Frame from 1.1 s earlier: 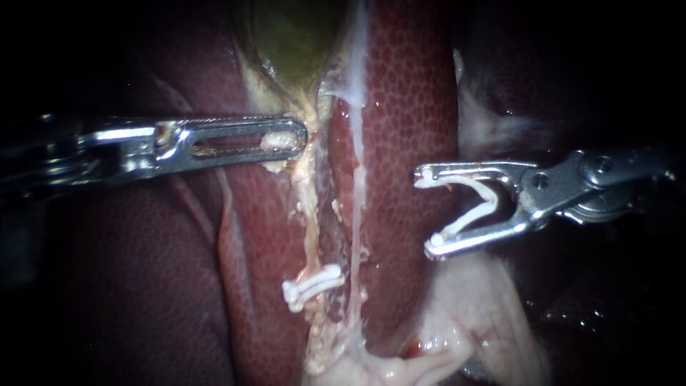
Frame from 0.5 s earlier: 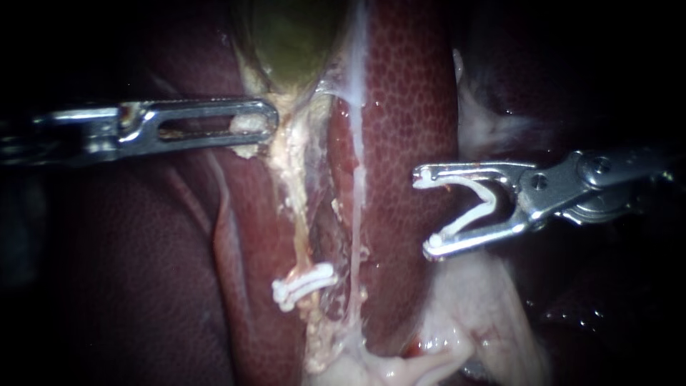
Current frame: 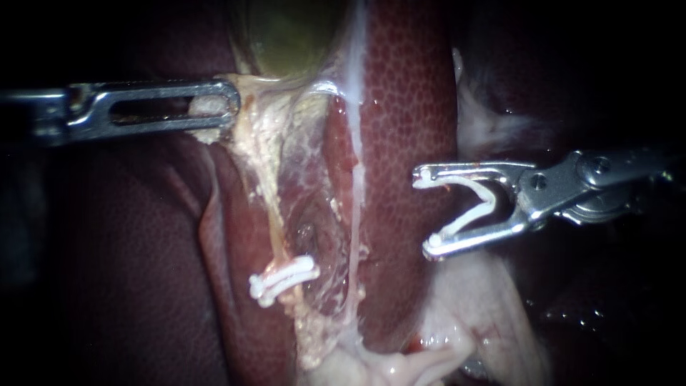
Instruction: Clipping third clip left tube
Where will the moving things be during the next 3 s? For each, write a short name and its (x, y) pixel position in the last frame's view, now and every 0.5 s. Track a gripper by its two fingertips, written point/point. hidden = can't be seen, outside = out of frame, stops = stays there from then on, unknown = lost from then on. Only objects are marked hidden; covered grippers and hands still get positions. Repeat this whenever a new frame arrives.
white surgical clip: (461, 204) (415, 209) (345, 214) (298, 226) (277, 239) (264, 244) (259, 244)
right gripper: (414, 174)/(426, 254) (372, 178)/(378, 257) (309, 182)/(309, 252) (268, 198)/(264, 266) (241, 213)/(244, 281) (225, 220)/(234, 287) (220, 221)/(229, 286)

